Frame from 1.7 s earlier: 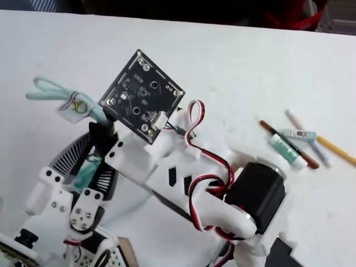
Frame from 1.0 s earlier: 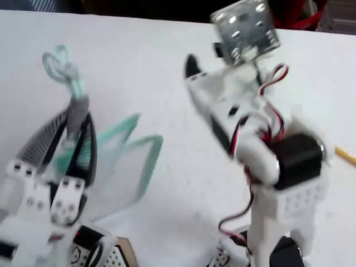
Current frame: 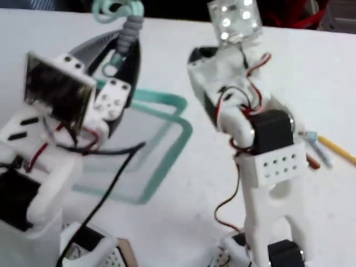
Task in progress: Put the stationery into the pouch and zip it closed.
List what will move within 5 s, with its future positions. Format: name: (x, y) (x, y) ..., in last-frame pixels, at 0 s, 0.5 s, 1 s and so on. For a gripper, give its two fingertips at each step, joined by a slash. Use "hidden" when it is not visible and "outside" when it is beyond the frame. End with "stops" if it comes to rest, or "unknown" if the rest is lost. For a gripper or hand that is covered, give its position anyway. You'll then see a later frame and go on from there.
teal mesh zipper pouch: (125, 139) (133, 115) (138, 107) (141, 108) (120, 144) (138, 155) (132, 165) (146, 178) (144, 170) (129, 169) (116, 172)
left gripper: (121, 30)/(139, 35) (120, 22)/(137, 27) (122, 21)/(140, 26) (126, 24)/(144, 30) (118, 53)/(136, 60) (136, 73)/(153, 84) (142, 92)/(158, 105) (145, 107)/(158, 123) (142, 107)/(153, 123) (121, 114)/(135, 128) (115, 121)/(130, 135)
right gripper: (195, 48)/(204, 48) (207, 87)/(214, 85) (185, 122)/(192, 118) (140, 155)/(147, 148) (169, 136)/(175, 130) (171, 138)/(190, 120) (181, 126)/(219, 102) (187, 126)/(231, 99) (168, 162)/(205, 123) (149, 169)/(183, 124) (133, 161)/(155, 113)

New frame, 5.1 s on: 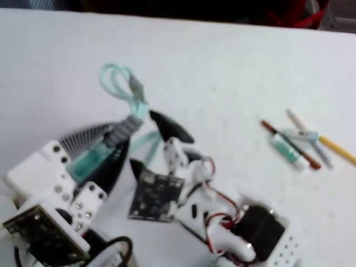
teal mesh zipper pouch: (114, 172) (122, 170) (195, 150) (178, 159) (178, 170) (175, 174) (175, 175) (175, 177) (175, 178) (154, 159) (142, 146)
left gripper: (115, 123)/(130, 137) (122, 123)/(137, 137) (170, 95)/(182, 106) (144, 98)/(157, 108) (142, 127)/(155, 137) (139, 131)/(152, 141) (139, 132)/(152, 141) (139, 132)/(152, 142) (139, 133)/(152, 143) (131, 131)/(144, 141) (124, 144)/(139, 155)
right gripper: (130, 159)/(150, 110) (145, 166)/(147, 156) (172, 152)/(179, 146) (159, 163)/(168, 156) (162, 186)/(167, 172) (185, 191)/(214, 151) (179, 193)/(197, 159) (173, 195)/(180, 168) (167, 197)/(164, 176) (145, 167)/(148, 154) (137, 151)/(141, 142)

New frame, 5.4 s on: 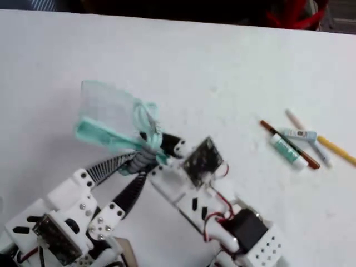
teal mesh zipper pouch: (131, 131) (128, 119) (126, 108) (143, 122) (157, 135) (163, 129) (170, 135) (170, 156) (165, 176) (161, 184) (153, 176)
left gripper: (136, 152)/(147, 170) (133, 157)/(153, 182) (130, 161)/(158, 195) (94, 169)/(133, 199) (71, 158)/(116, 181) (97, 139)/(137, 161) (116, 131)/(155, 153) (112, 143)/(154, 169) (102, 165)/(150, 197) (92, 178)/(142, 209) (103, 173)/(139, 195)
right gripper: (136, 145)/(140, 133) (139, 139)/(144, 124) (143, 132)/(149, 116) (145, 121)/(156, 112) (151, 116)/(165, 113) (161, 116)/(181, 113) (170, 132)/(192, 126) (179, 186)/(184, 162) (175, 219)/(170, 186) (166, 224)/(157, 190) (151, 191)/(155, 168)

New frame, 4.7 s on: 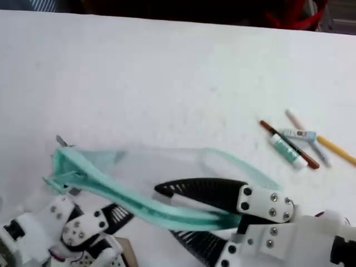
teal mesh zipper pouch: (161, 185) (147, 170) (145, 158) (149, 149) (145, 145) (151, 130) (157, 115) (159, 107) (150, 125) (149, 137) (148, 138)
left gripper: (89, 179)/(139, 207) (112, 170)/(139, 187) (117, 161)/(144, 180) (113, 149)/(153, 174) (122, 124)/(166, 139) (128, 120)/(161, 131) (133, 117)/(156, 123) (137, 115)/(151, 117) (132, 124)/(144, 127) (125, 146)/(136, 149) (125, 148)/(136, 151)
right gripper: (164, 222)/(154, 188) (143, 170)/(156, 154) (135, 140)/(152, 132) (136, 129)/(144, 123) (135, 137)/(141, 129) (139, 139)/(148, 124) (142, 140)/(155, 120) (160, 135)/(179, 111) (210, 103)/(246, 87) (171, 82)/(201, 73) (152, 85)/(176, 79)

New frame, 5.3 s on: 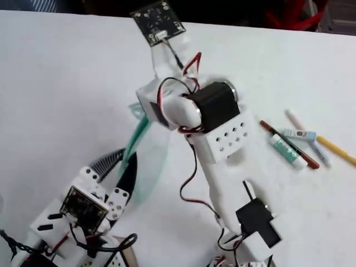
teal mesh zipper pouch: (148, 138) (145, 142) (141, 140) (140, 141) (139, 140) (137, 141) (138, 139) (142, 133) (144, 128) (146, 128) (153, 134)
left gripper: (125, 148)/(136, 151) (119, 146)/(155, 156) (120, 142)/(146, 142) (123, 139)/(142, 138) (125, 137)/(139, 135) (123, 137)/(138, 135) (122, 137)/(138, 134) (116, 134)/(147, 137) (124, 134)/(143, 133) (131, 135)/(143, 134) (146, 138)/(154, 141)
right gripper: (156, 93)/(177, 86) (153, 98)/(170, 92) (149, 101)/(165, 94) (144, 101)/(161, 95) (140, 98)/(159, 92) (134, 103)/(152, 96) (138, 99)/(153, 93) (157, 93)/(169, 90) (152, 93)/(171, 87) (139, 82)/(167, 77) (139, 78)/(169, 75)

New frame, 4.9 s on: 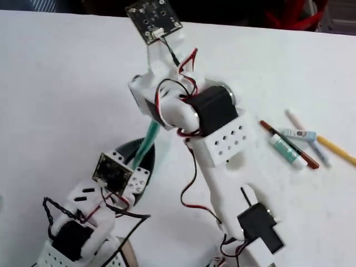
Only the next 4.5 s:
teal mesh zipper pouch: (154, 135) (153, 132) (150, 130) (148, 128) (148, 127) (147, 125) (141, 122) (140, 120) (142, 118) (144, 118)
left gripper: (146, 138)/(154, 141) (146, 138)/(154, 141) (141, 138)/(151, 139) (136, 137)/(151, 138) (133, 132)/(157, 137) (138, 129)/(149, 132) (127, 129)/(141, 131) (126, 128)/(140, 131) (127, 129)/(141, 131) (130, 131)/(143, 133)
right gripper: (136, 77)/(168, 74) (150, 81)/(172, 78) (150, 82)/(166, 78) (152, 84)/(161, 81) (156, 92)/(165, 88) (149, 98)/(158, 94) (131, 113)/(140, 108) (132, 103)/(142, 98) (136, 93)/(146, 89) (139, 96)/(148, 92)

